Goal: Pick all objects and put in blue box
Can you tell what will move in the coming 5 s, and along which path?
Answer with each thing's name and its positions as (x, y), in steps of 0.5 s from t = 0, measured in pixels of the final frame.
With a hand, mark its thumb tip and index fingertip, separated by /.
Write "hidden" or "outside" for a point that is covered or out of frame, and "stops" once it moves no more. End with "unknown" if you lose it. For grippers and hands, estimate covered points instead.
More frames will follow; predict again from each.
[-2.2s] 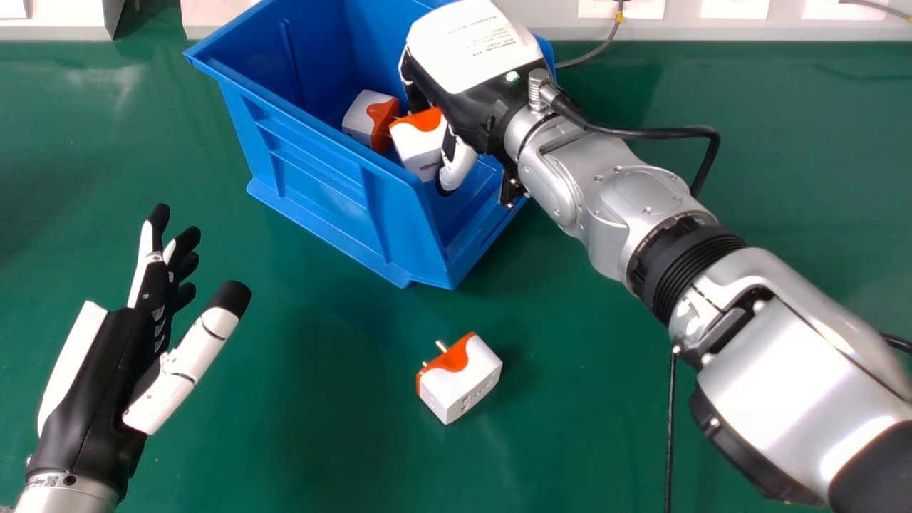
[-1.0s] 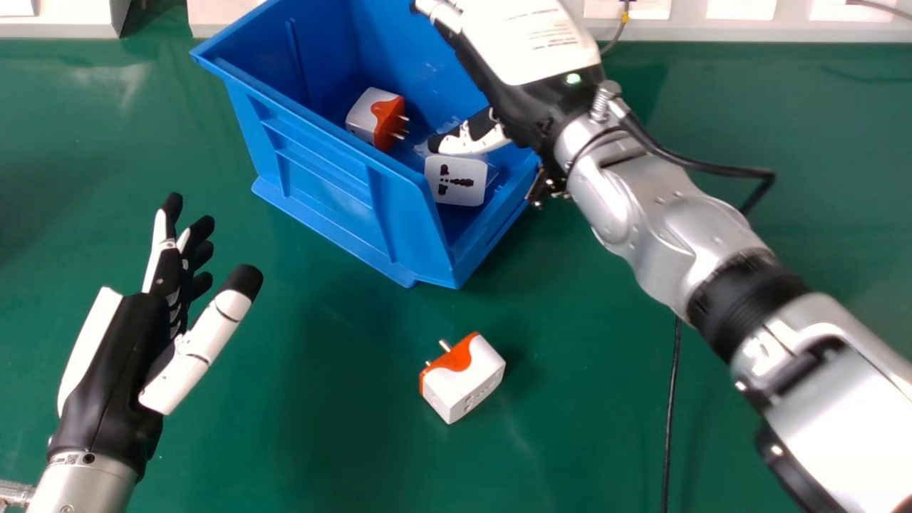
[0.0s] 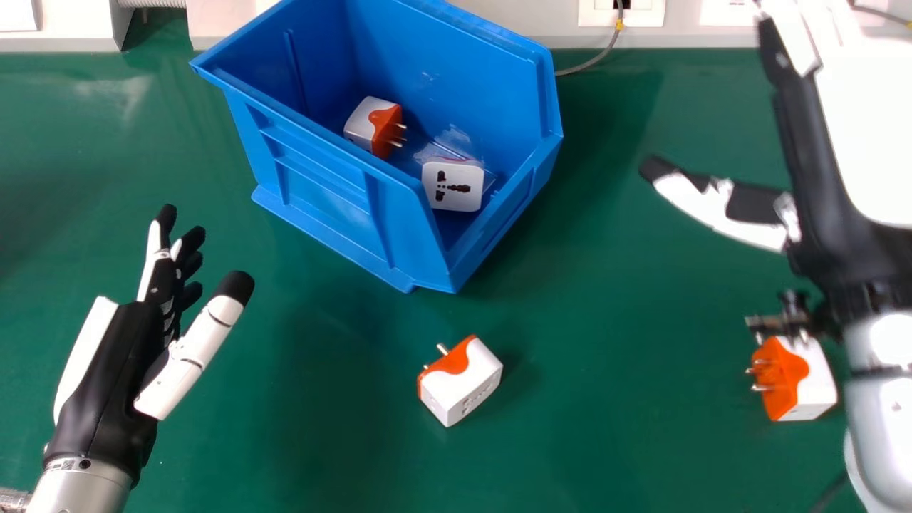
left robot hand: (242, 279)/(170, 209) (231, 278)/(162, 208) (220, 276)/(155, 206) (214, 276)/(151, 206) (209, 275)/(145, 204) (206, 274)/(142, 203) (206, 275)/(141, 203) (205, 276)/(141, 204) (201, 280)/(137, 207) (196, 281)/(132, 210) (194, 280)/(128, 208)
right robot hand: (646, 168)/(755, 0) (682, 269)/(759, 100) (718, 370)/(763, 201) (746, 431)/(757, 264) (765, 449)/(749, 292) (785, 464)/(755, 315) (793, 451)/(753, 308) (799, 445)/(751, 313) (802, 443)/(752, 323) (799, 431)/(751, 320) (795, 418)/(752, 318)

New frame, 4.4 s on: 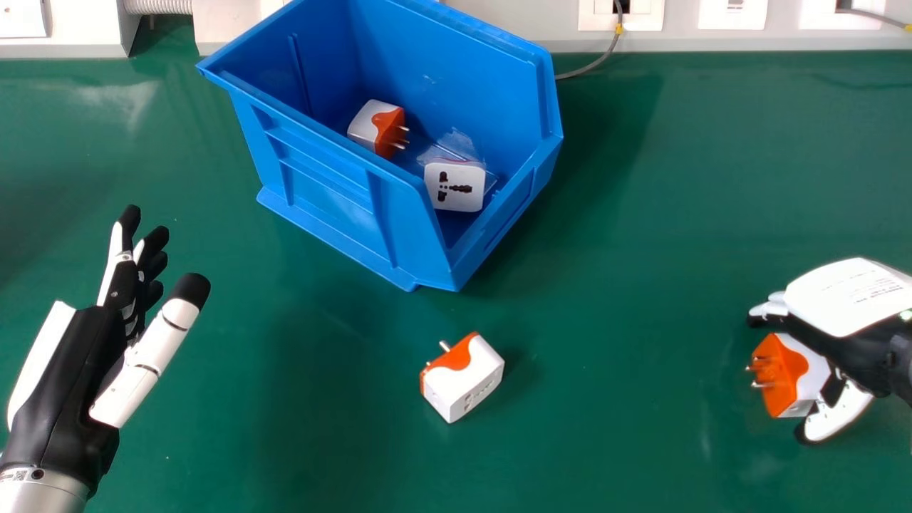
white and orange plug adapter: (792, 378) (788, 369) (783, 360) (780, 352) (783, 345) (776, 336) (740, 301) (707, 223) (622, 176) (537, 129) (465, 96)
left robot hand: (197, 281)/(133, 211) (194, 280)/(128, 209) (192, 279)/(124, 207) (189, 279)/(120, 206) (187, 282)/(116, 207) (186, 282)/(115, 207) (192, 274)/(119, 201) (200, 267)/(125, 195) (208, 269)/(133, 196) (216, 272)/(140, 197) (223, 274)/(146, 199)
right robot hand: (799, 433)/(751, 321) (796, 420)/(752, 318) (792, 408)/(753, 316) (792, 397)/(755, 312) (803, 393)/(761, 306) (799, 387)/(757, 298) (756, 356)/(720, 261) (713, 284)/(683, 180) (632, 234)/(600, 132) (550, 185)/(517, 84) (481, 150)/(447, 51)

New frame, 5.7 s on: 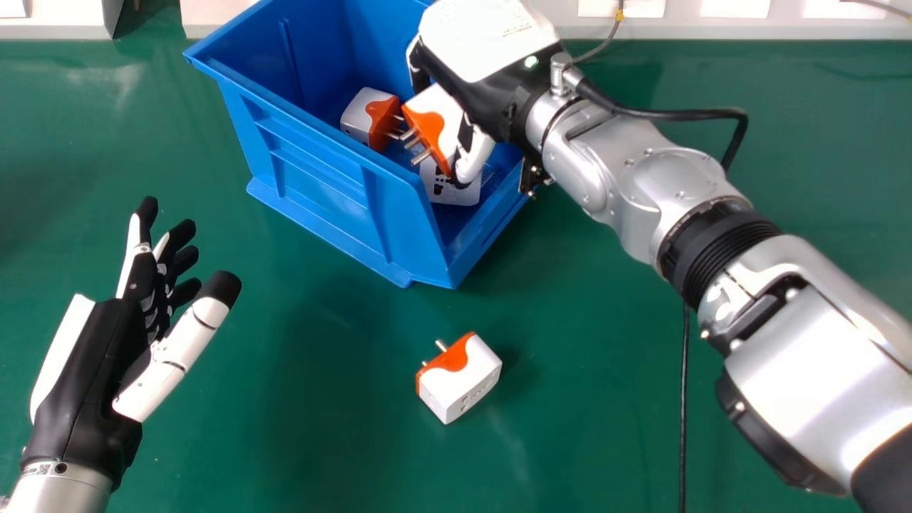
white and orange plug adapter: (440, 127) (435, 127) (430, 134) (359, 141) stops
white and orange plug adapter: (375, 124) (375, 124) (375, 124) (362, 110) stops
left robot hand: (228, 279)/(150, 202) (247, 292)/(158, 208) (249, 285)/(162, 205) (256, 274)/(172, 197) (256, 273)/(174, 198) (256, 272)/(176, 199) (260, 280)/(178, 206) (265, 293)/(180, 216) (270, 306)/(182, 227) stops
right robot hand: (459, 180)/(420, 86) (455, 178)/(415, 86) (450, 178)/(413, 86) (432, 177)/(388, 13) (466, 185)/(471, 7) (499, 193)/(554, 2) (495, 246)/(565, 60) (465, 328)/(528, 161) (435, 410)/(491, 262) (420, 436)/(472, 298) (416, 424)/(466, 291)

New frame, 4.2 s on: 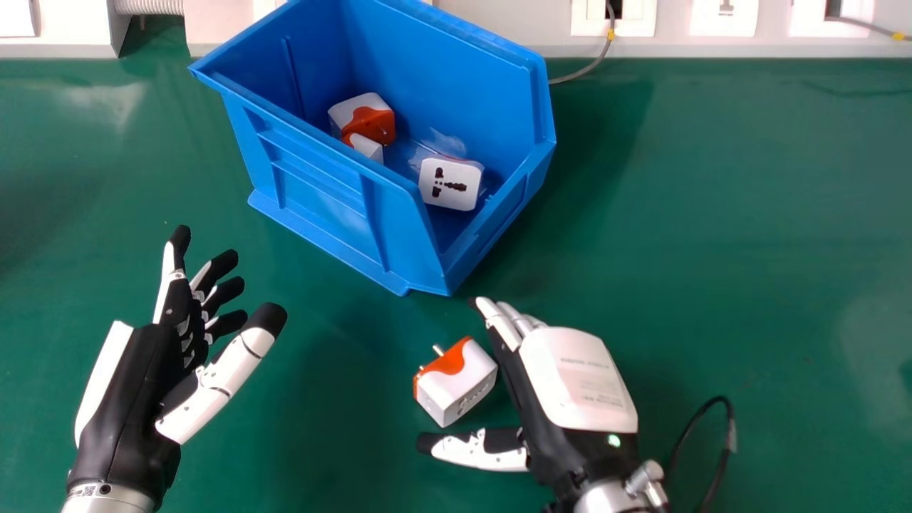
white and orange plug adapter: (459, 379) (458, 377) (456, 374) (458, 375) (460, 379) (463, 383) (472, 378) (479, 370) (485, 362) (495, 368) (518, 364)
right robot hand: (423, 443)/(476, 302) (419, 431)/(470, 295) (414, 419)/(464, 288) (416, 420)/(456, 301) (423, 428)/(446, 327) (430, 436)/(437, 354) (437, 433)/(437, 359) (443, 425)/(439, 355) (445, 414)/(445, 339) (451, 417)/(459, 337) (471, 412)/(482, 326)

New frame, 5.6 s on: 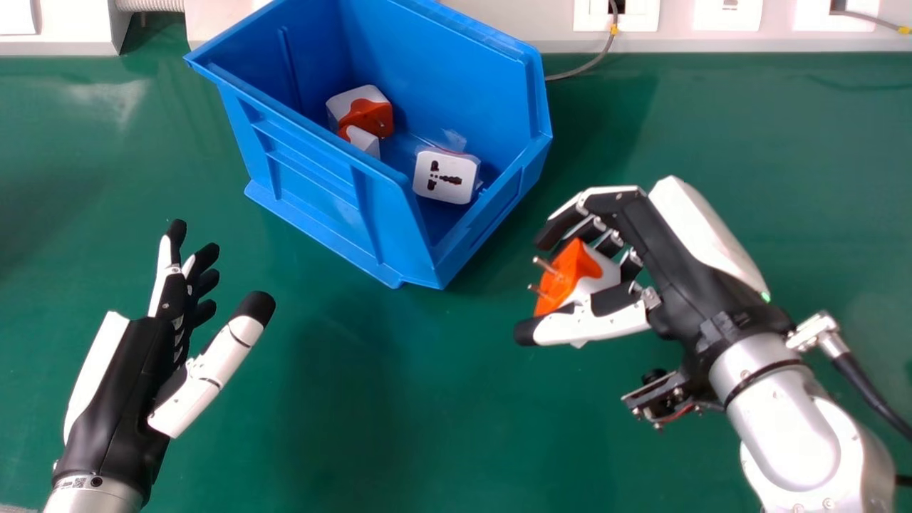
white and orange plug adapter: (579, 288) (536, 187) (493, 86) (446, 77) (437, 118) (445, 131) (439, 130) (439, 157) (440, 167) stops
left robot hand: (262, 299)/(178, 225) (264, 297)/(180, 223) (266, 295)/(182, 221) (266, 299)/(182, 225) (271, 302)/(185, 227) (273, 305)/(187, 228) (277, 304)/(189, 227) (284, 296)/(194, 220) (288, 287)/(199, 212) (288, 283)/(198, 211) (272, 294)/(180, 222)
right robot hand: (520, 335)/(543, 242) (480, 237)/(499, 143) (440, 140)/(455, 44) (395, 130)/(403, 47) (405, 171)/(396, 100) (413, 179)/(401, 106) (407, 175)/(389, 101) (414, 181)/(392, 48) (397, 141)/(418, 7) (466, 138)/(547, 0) (580, 181)/(667, 64)

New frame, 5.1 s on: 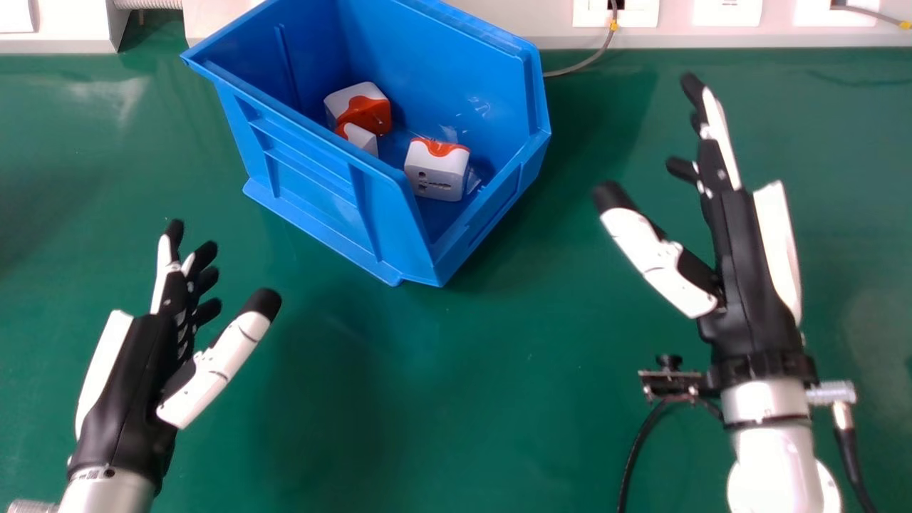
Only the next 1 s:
left robot hand: (268, 296)/(175, 225) (231, 331)/(133, 262) (215, 351)/(98, 284)
right robot hand: (604, 191)/(690, 80) (640, 212)/(664, 144) (637, 225)/(638, 165)

